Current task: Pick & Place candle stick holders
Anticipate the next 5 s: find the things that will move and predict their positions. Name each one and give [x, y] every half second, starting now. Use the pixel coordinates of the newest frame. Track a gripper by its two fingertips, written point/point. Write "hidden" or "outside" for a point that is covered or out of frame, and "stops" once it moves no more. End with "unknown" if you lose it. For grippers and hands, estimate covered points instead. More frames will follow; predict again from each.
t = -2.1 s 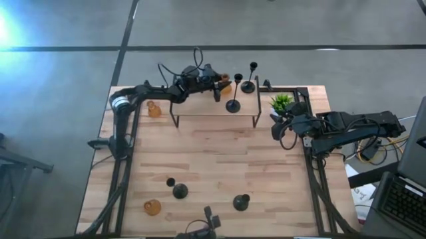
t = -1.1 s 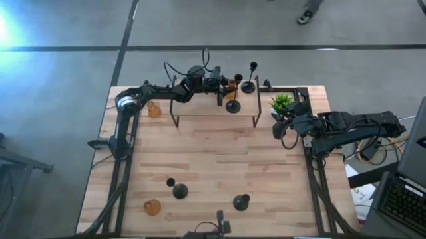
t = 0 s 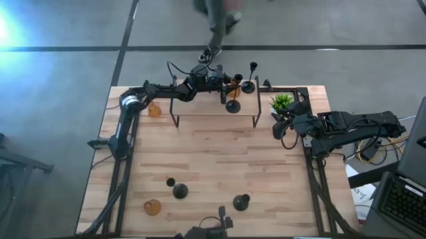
robot's left gripper: [238, 81]/[239, 86] [238, 82]/[239, 87] [238, 82]/[239, 88] [237, 81]/[240, 90] [236, 81]/[238, 90] [233, 80]/[236, 90] [227, 80]/[230, 90] [218, 82]/[220, 91] [200, 71]/[204, 82] [164, 67]/[172, 79] [136, 85]/[147, 91]

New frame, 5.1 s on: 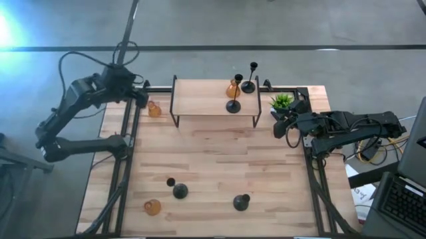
amber glass candle holder: [154, 110] [154, 110] [154, 110] [154, 110] [154, 110] [154, 110] [155, 109] [155, 108] [155, 108] [163, 95] [173, 80]
robot's left gripper: [135, 88]/[147, 94] [138, 106]/[151, 106] [143, 111]/[155, 110] [148, 114]/[159, 113] [150, 110]/[160, 111] [148, 107]/[159, 108] [149, 104]/[160, 104] [152, 101]/[159, 100] [152, 99]/[157, 98] [144, 90]/[150, 90] [152, 63]/[157, 65]

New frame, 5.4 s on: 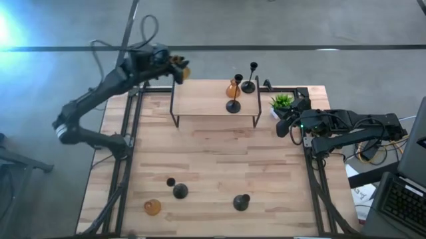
amber glass candle holder: [181, 68] [201, 77] [211, 84] [213, 93] [213, 100] [214, 97] [216, 96] stops
robot's left gripper: [184, 58]/[188, 61] [209, 68]/[212, 72] [216, 76]/[219, 80] [220, 90]/[223, 94] [219, 91]/[221, 96] [220, 88]/[223, 93] [222, 88]/[224, 92] [223, 87]/[226, 92] stops

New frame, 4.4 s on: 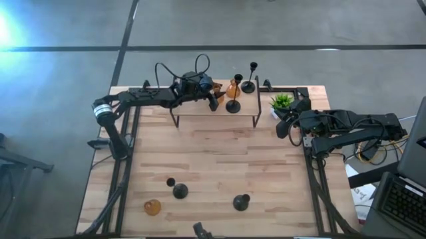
robot's left gripper: [222, 85]/[225, 91] [222, 84]/[226, 91] [223, 84]/[227, 91] [224, 83]/[227, 90] [223, 82]/[227, 89] [222, 71]/[226, 78] [197, 76]/[200, 84] [166, 88]/[170, 95] [161, 113]/[161, 120] [154, 130]/[154, 137] [173, 133]/[175, 139]
robot's right gripper: [275, 111]/[277, 110] [275, 112]/[277, 109] [275, 112]/[277, 110] [275, 112]/[277, 110] [275, 112]/[277, 109] [275, 112]/[277, 110] [274, 112]/[277, 110] [274, 112]/[276, 110] [274, 113]/[275, 112] [268, 119]/[268, 118] [260, 134]/[260, 134]

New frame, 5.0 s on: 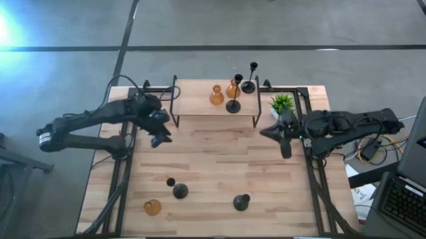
robot's left gripper: [171, 134]/[173, 140] [188, 116]/[190, 121] [189, 108]/[192, 113] [189, 108]/[192, 113] [189, 107]/[192, 112] [182, 125]/[183, 130] [167, 142]/[168, 146] [157, 154]/[158, 159] [161, 178]/[161, 182] [171, 186]/[172, 191] [177, 184]/[178, 189]
robot's right gripper: [260, 132]/[260, 132] [272, 164]/[272, 164] [271, 182]/[271, 182] [265, 189]/[265, 188] [263, 191]/[263, 191] [263, 190]/[263, 190] [262, 187]/[262, 187] stops

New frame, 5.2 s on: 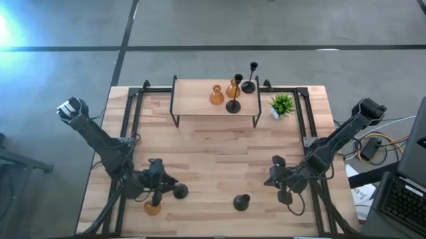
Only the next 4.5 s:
black metal candlestick holder: [178, 189] [180, 187] [187, 154] [185, 113] [184, 84] [186, 73] [185, 71] [184, 71] stops
robot's left gripper: [178, 183]/[179, 188] [180, 178]/[180, 178] [182, 142]/[182, 143] [182, 99]/[183, 100] [182, 70]/[183, 71] [185, 59]/[186, 60] [182, 58]/[183, 58] [186, 58]/[186, 59] [186, 61]/[186, 62] [183, 62]/[184, 63]
robot's right gripper: [265, 185]/[265, 185] [265, 184]/[265, 184] [263, 176]/[263, 176] [257, 160]/[257, 160] [255, 155]/[255, 155] stops

